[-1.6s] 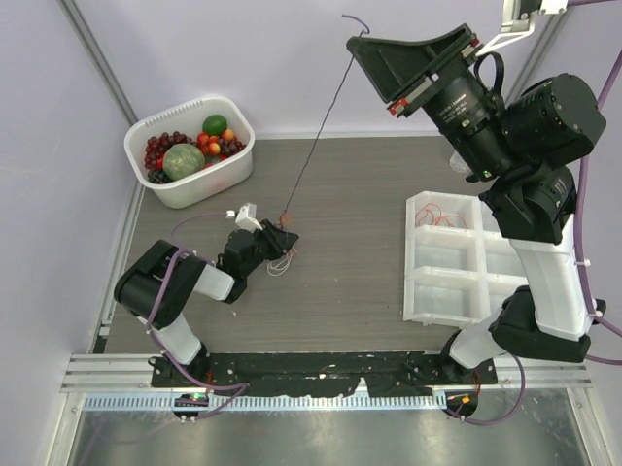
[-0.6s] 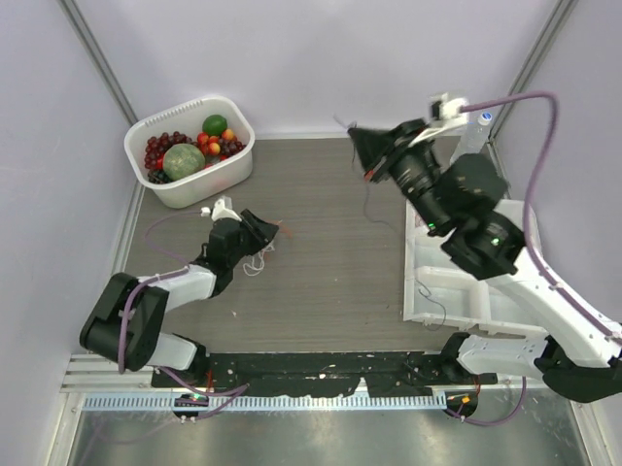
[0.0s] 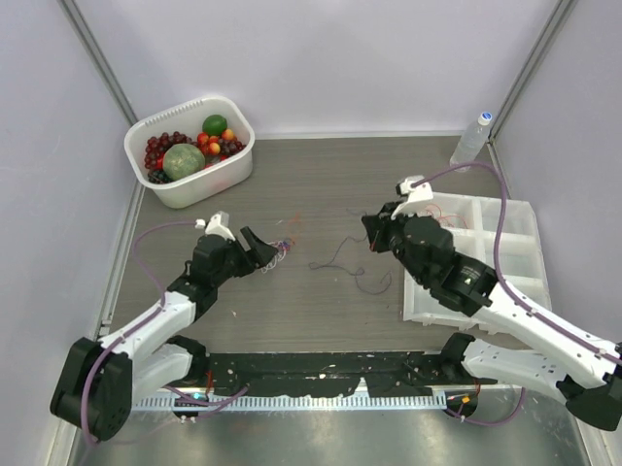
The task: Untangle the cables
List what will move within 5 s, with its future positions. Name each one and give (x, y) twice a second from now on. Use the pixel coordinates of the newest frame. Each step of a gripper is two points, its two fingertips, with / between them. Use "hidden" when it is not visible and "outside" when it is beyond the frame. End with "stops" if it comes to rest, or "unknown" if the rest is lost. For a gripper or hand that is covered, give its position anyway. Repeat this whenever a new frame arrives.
dark purple cable: (355, 263) (343, 272) (332, 280) (326, 280) (321, 281) (311, 290) (331, 272) (374, 232) (409, 186) (430, 180) (452, 174)
robot's left gripper: (256, 258)/(276, 249) (263, 279)/(281, 274) (265, 266)/(281, 264) stops
robot's right gripper: (365, 218)/(365, 217) (373, 269)/(374, 269) (350, 274)/(365, 273) (340, 275)/(359, 274) (330, 270)/(349, 270) (323, 268)/(338, 269) (339, 272)/(340, 272) (395, 202)/(395, 202) (448, 136)/(448, 136) (495, 52)/(495, 53) (501, 92)/(501, 92)

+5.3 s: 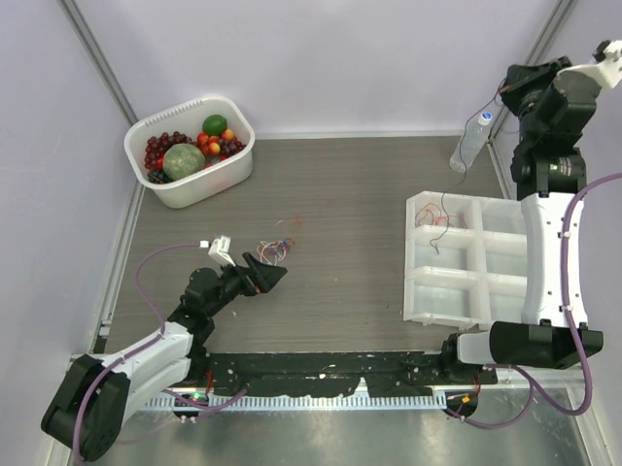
dark purple cable: (464, 165) (476, 136) (476, 150) (454, 193) (434, 235) (430, 262) (429, 260) (421, 258) stops
robot's right gripper: (515, 69)/(515, 69) (529, 45)/(529, 45) (536, 62)/(536, 62) (522, 97)/(522, 97) (466, 221)/(466, 221) (439, 246)/(439, 246) (466, 245)/(466, 245) (455, 244)/(469, 256) (383, 242)/(407, 246) (368, 258)/(382, 258) (379, 251)/(379, 251)

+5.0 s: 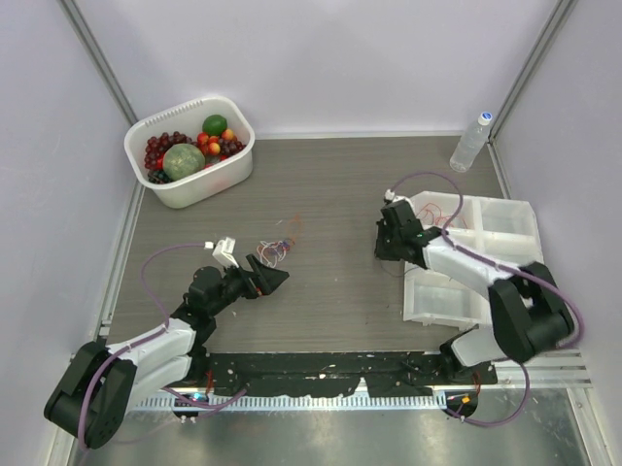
dark purple cable: (418, 260) (444, 255) (447, 260) (445, 259) (440, 258) (440, 258) stops
robot's left gripper: (269, 275)/(287, 272) (269, 275)/(287, 272) (269, 276)/(287, 273) (269, 277)/(287, 274) (269, 277)/(287, 274) (269, 277)/(287, 274) (269, 277)/(287, 274) (270, 277)/(288, 274) (271, 261)/(290, 258) (263, 242)/(285, 237) (297, 220)/(298, 220)
robot's right gripper: (378, 252)/(379, 252) (439, 230)/(439, 230) (455, 255)/(455, 255) (453, 235)/(464, 244) (429, 232)/(446, 244) (430, 240)/(431, 240) (450, 260)/(450, 260) (444, 234)/(459, 245) (402, 223)/(422, 230) (340, 267)/(355, 268) (356, 261)/(374, 262)

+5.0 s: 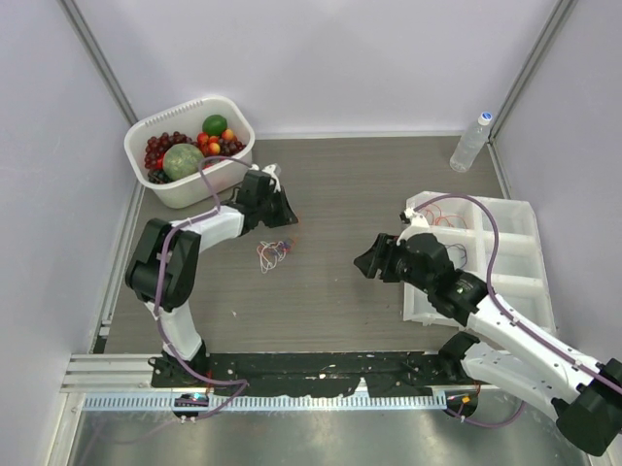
orange cable: (286, 238) (302, 235) (312, 219) (318, 202) (322, 196) (319, 200) (279, 165) (289, 206) (333, 233) (334, 271) (334, 282)
white cable: (271, 255) (280, 252) (298, 244) (317, 235) (324, 230) (314, 261) (295, 278) stops
light purple cable: (281, 248) (289, 249) (307, 238) (322, 226) (330, 225) (318, 249) (295, 288) (289, 292) stops
robot's left gripper: (297, 220)/(298, 220) (312, 217)/(312, 217) (315, 177)/(315, 177) (319, 170)/(320, 170) (317, 171)/(317, 171) (322, 175)/(322, 175) (274, 127)/(275, 127) (287, 151)/(287, 151) (338, 209)/(339, 209) (341, 254)/(352, 252) (281, 240)/(303, 241)
robot's right gripper: (356, 261)/(373, 262) (350, 265)/(368, 266) (313, 250)/(334, 244) (309, 237)/(329, 229) (318, 237)/(340, 229) (294, 223)/(306, 218) (301, 268)/(312, 267) (316, 250)/(337, 247) (384, 244)/(405, 246) (367, 261)/(391, 263) (338, 277)/(361, 274)

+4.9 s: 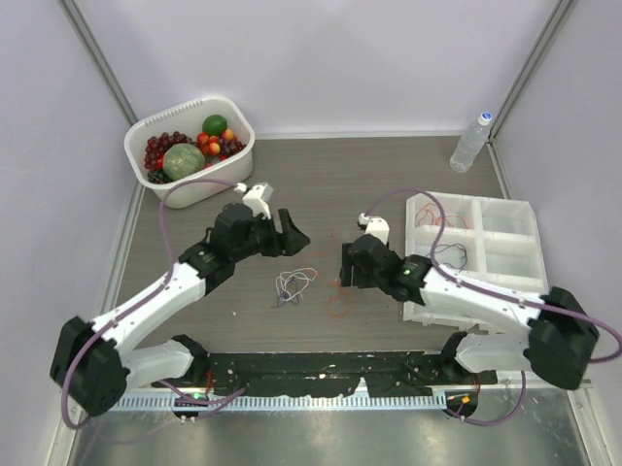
orange cable: (334, 282) (333, 286) (332, 290) (343, 263) (381, 232) (428, 212) (433, 214) (434, 216) (436, 217) (442, 217) (442, 217)
robot's left gripper: (288, 239)/(310, 240) (273, 255)/(297, 257) (275, 261)/(299, 266) (273, 260)/(298, 265) (274, 262)/(298, 267) (274, 261)/(298, 266) (274, 261)/(298, 266) (274, 262)/(298, 267) (272, 262)/(297, 267) (270, 270)/(292, 269) (270, 295)/(289, 291)
robot's right gripper: (342, 274)/(365, 273) (330, 284)/(347, 277) (326, 288)/(340, 282) (341, 269)/(341, 269) (399, 208)/(399, 208) (430, 199)/(430, 199) (444, 208)/(445, 208) (454, 219)/(454, 219) (445, 206)/(460, 216) (334, 272)/(347, 274) (313, 271)/(326, 269)

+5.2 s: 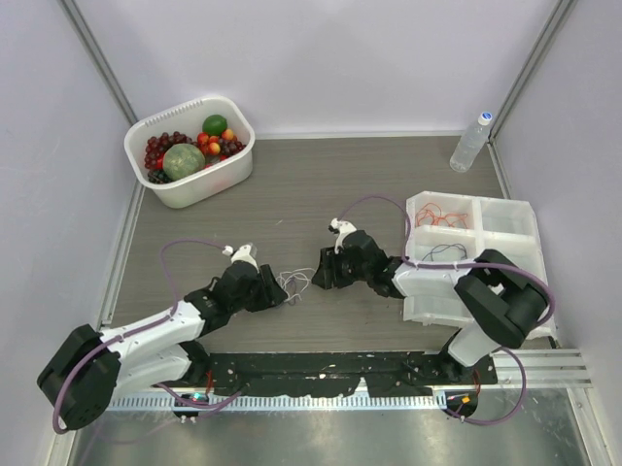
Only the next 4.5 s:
white cable: (294, 282) (291, 280) (292, 282) (293, 284) (293, 287) (292, 292) (291, 294) (293, 283) (307, 262) (331, 248)
light purple cable: (289, 292) (288, 291) (289, 290) (291, 289) (291, 290) (290, 294) (289, 295) (280, 284) (251, 257) (250, 244)
robot's left gripper: (271, 297)/(286, 294) (283, 295)/(285, 294) (282, 288)/(283, 288) (282, 287)/(284, 287) (285, 293)/(287, 293) (285, 293)/(286, 293) (285, 292)/(286, 292) (277, 283)/(278, 283) (209, 237)/(209, 237) (215, 234)/(216, 234)
robot's right gripper: (313, 281)/(325, 277) (304, 278)/(308, 276) (326, 265)/(326, 265) (308, 272)/(318, 268) (297, 275)/(307, 270) (300, 283)/(310, 277) (290, 289)/(301, 282) (305, 273)/(306, 273) (343, 268)/(344, 267) (378, 247)/(379, 247)

